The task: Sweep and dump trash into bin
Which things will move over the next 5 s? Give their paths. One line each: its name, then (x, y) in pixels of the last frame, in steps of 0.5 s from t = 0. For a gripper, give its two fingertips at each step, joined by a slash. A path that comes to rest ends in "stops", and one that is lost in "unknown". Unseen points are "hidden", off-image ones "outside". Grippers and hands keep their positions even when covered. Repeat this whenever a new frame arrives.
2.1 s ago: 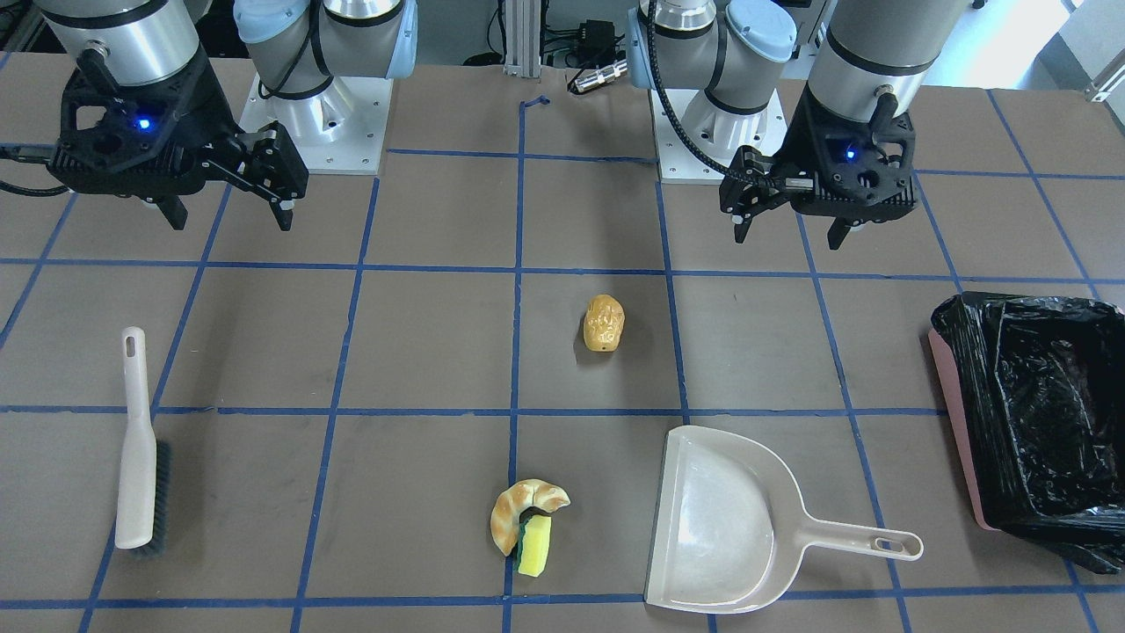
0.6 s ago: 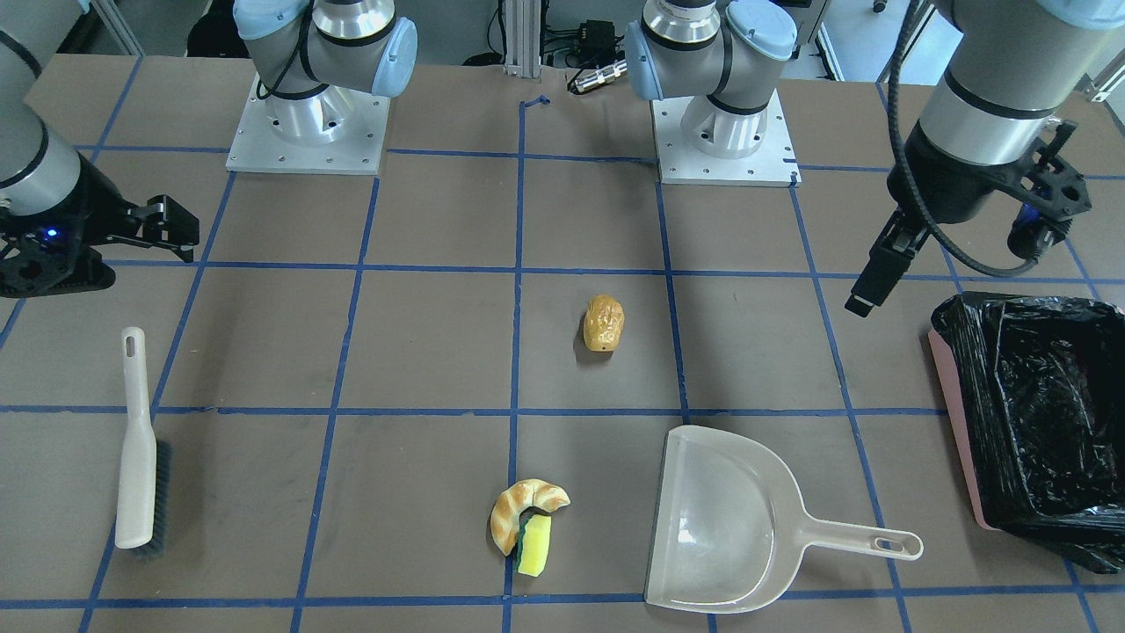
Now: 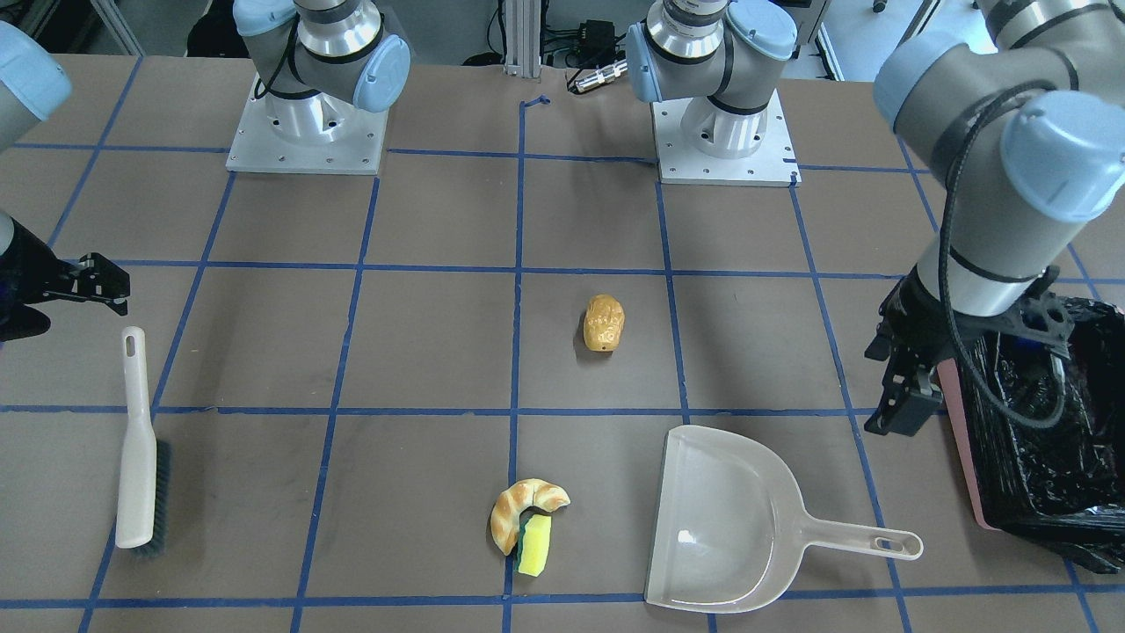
white hand brush: (139, 450) (139, 450) (139, 450) (139, 450) (150, 449) (191, 449) (313, 468) (446, 478) (579, 471) (592, 451) (554, 407)
white dustpan: (745, 522) (745, 522) (745, 522) (745, 522) (744, 532) (747, 539) (735, 539) (709, 541) (690, 543) (684, 539) (689, 521)
curved croissant: (524, 510) (524, 510) (524, 510) (524, 510) (524, 510) (524, 510) (524, 510) (569, 509) (642, 507) (662, 503) (666, 486)
yellow-green sponge: (534, 543) (534, 543) (534, 543) (534, 543) (534, 543) (534, 543) (534, 543) (579, 552) (651, 565) (674, 565) (681, 547)
robot's left gripper: (873, 354)/(873, 421) (870, 452)/(884, 524) (863, 495)/(879, 568) (855, 504)/(872, 577) (855, 507)/(871, 575) (862, 529)/(869, 556) (856, 526)/(862, 553) (810, 525)/(817, 552) (799, 524)/(806, 551) stops
robot's right gripper: (121, 309)/(41, 324) (150, 336)/(79, 349) (164, 349)/(106, 358) (159, 355)/(121, 362) (149, 355)/(129, 359) (205, 342)/(184, 344) (354, 364)/(334, 362) (464, 386)/(445, 384) (577, 362)/(559, 363) (626, 348)/(607, 351) (563, 297)/(544, 295)

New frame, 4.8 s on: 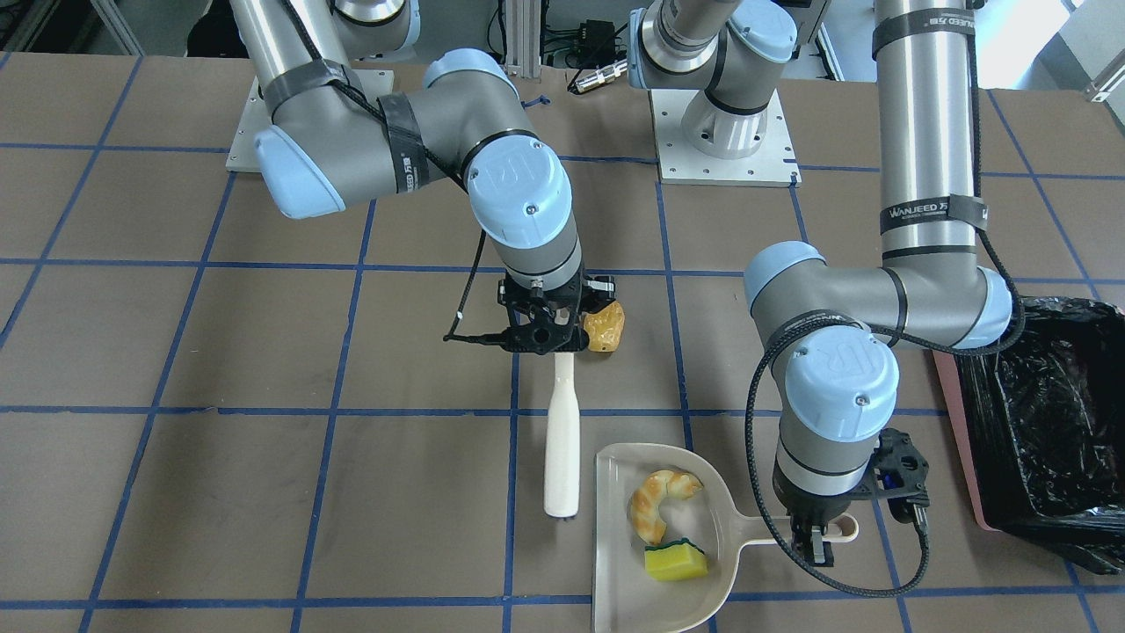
white hand brush: (562, 433) (534, 348) (505, 264) (545, 266) (601, 290) (641, 305) (636, 319) (566, 337) (469, 358) (371, 379) (274, 409)
white dustpan: (684, 535) (702, 489) (720, 444) (719, 406) (713, 375) (711, 375) (704, 372) (712, 371) (728, 371) (745, 371) (856, 356)
brown potato: (603, 324) (603, 324) (603, 324) (606, 325) (617, 330) (677, 351) (687, 353) (695, 351) (714, 351) (732, 350) (852, 335)
curved croissant: (659, 499) (681, 456) (702, 412) (701, 377) (695, 348) (700, 348) (697, 346) (702, 345) (715, 346) (728, 346) (841, 334)
yellow-green sponge: (675, 561) (694, 514) (713, 467) (712, 428) (707, 396) (709, 403) (704, 402) (712, 403) (730, 406) (748, 409) (866, 396)
robot's left gripper: (797, 521)/(802, 548) (825, 508)/(827, 534) (835, 444)/(836, 467) (834, 381)/(837, 402) (815, 367)/(817, 386) (814, 368)/(817, 386) (810, 367)/(812, 386) (783, 360)/(784, 379) (791, 353)/(792, 375) (873, 372)/(878, 396) (1029, 350)/(1038, 376)
robot's right gripper: (584, 321)/(565, 322) (532, 231)/(514, 223) (563, 187)/(550, 176) (626, 197)/(613, 187) (654, 215)/(639, 207) (662, 215)/(645, 213) (650, 224)/(633, 225) (600, 232)/(584, 231) (528, 228)/(510, 225) (409, 277)/(390, 272) (273, 307)/(252, 303)

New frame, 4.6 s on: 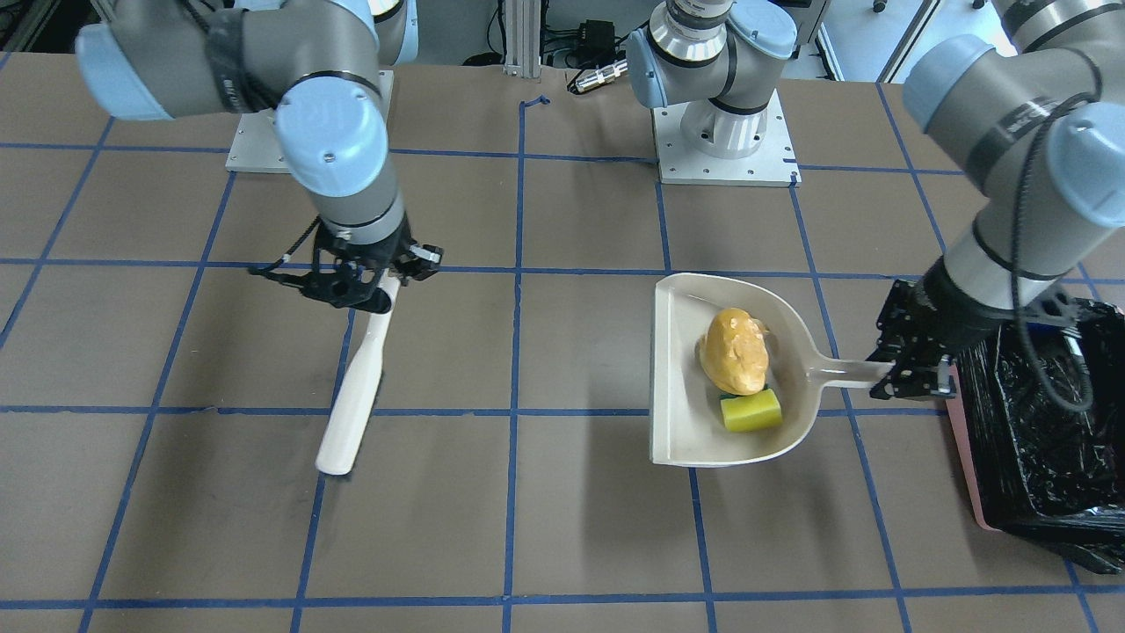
white hand brush: (357, 382) (260, 414) (164, 446) (117, 462) (118, 461) (127, 451) stops
white dustpan: (747, 371) (875, 353) (1002, 336) (1081, 340) (1113, 367) (1117, 414) (1116, 431) (1116, 435) (1114, 438) (1114, 430) (1113, 421)
brown potato: (735, 350) (872, 332) (1008, 315) (1088, 321) (1112, 352) (1122, 406) (1045, 386) (1015, 368) (1031, 368) stops
curved croissant: (729, 346) (860, 332) (990, 318) (1069, 326) (1098, 354) hidden hidden hidden (1071, 389) (1068, 385) (1065, 380)
yellow-green sponge: (751, 410) (886, 394) (1021, 379) (1099, 384) (1120, 409) hidden hidden hidden hidden hidden hidden
robot's left gripper: (891, 373)/(898, 397) (1052, 345)/(1062, 370) outside outside outside outside outside outside outside outside outside
robot's right gripper: (389, 281)/(369, 277) (254, 311)/(233, 308) (174, 352)/(154, 352) (163, 358)/(144, 357) (161, 358)/(142, 358) (164, 354)/(96, 353) (96, 313)/(14, 308) (25, 260)/outside (187, 225)/(94, 206) (255, 213)/(166, 197) (252, 228)/(158, 216)

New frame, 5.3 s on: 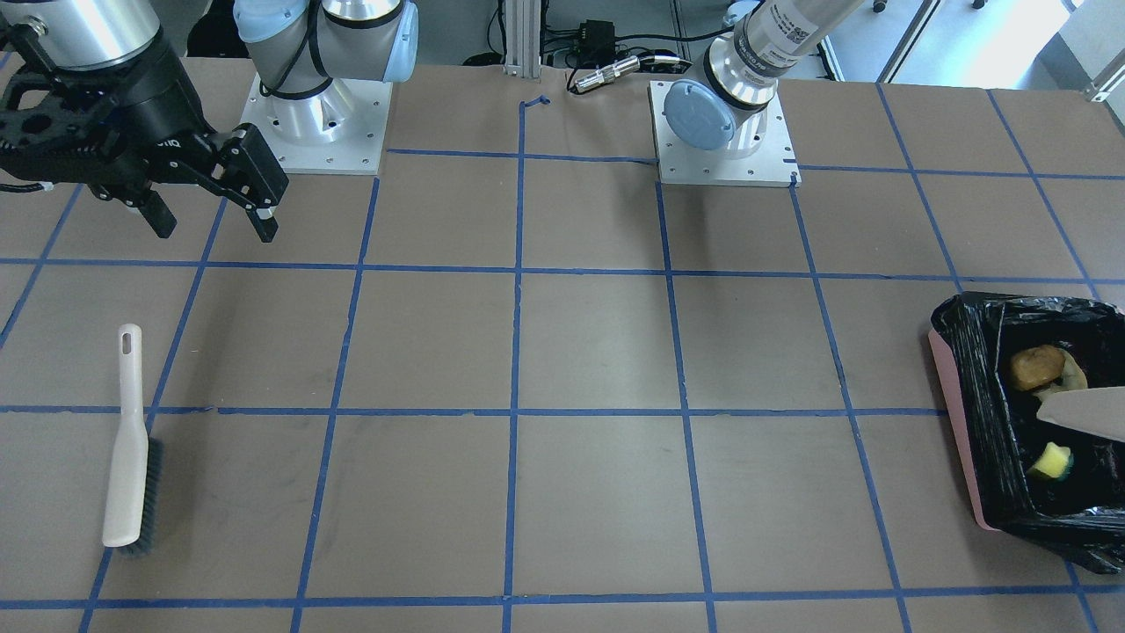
white dustpan: (1113, 417) (1097, 399) (1014, 407) (927, 424) (854, 463) (781, 503) (754, 514) (743, 515) (735, 514) stops
robot's left gripper: outside outside outside (1091, 448)/(1091, 473) (922, 464)/(926, 491) (886, 498)/(891, 524) (870, 503)/(877, 529) (855, 503)/(861, 529) (847, 501)/(853, 527) (844, 495)/(850, 520) (840, 491)/(847, 521)
robot's right gripper: (267, 236)/(173, 232) (276, 233)/(183, 229) (269, 233)/(176, 228) (271, 233)/(179, 229) (266, 235)/(174, 229) (257, 236)/(164, 229) (254, 236)/(162, 230) (253, 242)/(161, 235) (249, 247)/(156, 240) (248, 257)/(157, 249) (246, 264)/(154, 255)

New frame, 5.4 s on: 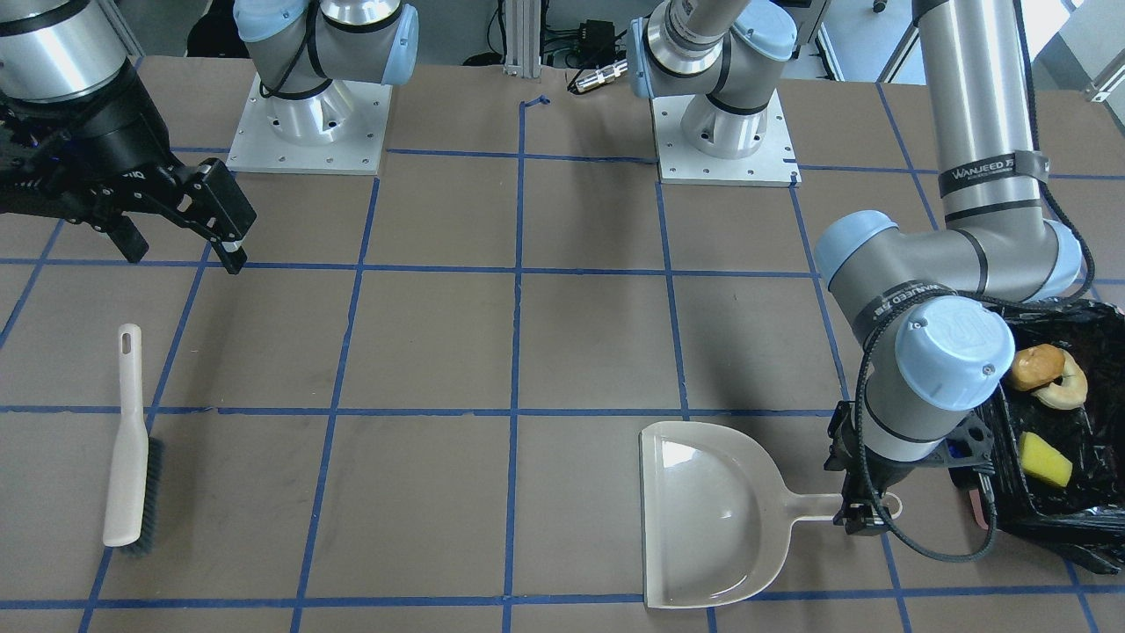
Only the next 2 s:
robot's left gripper: (833, 473)/(842, 522) (860, 452)/(840, 499) (909, 383)/(832, 412) (840, 301)/(751, 313) (794, 293)/(706, 290)

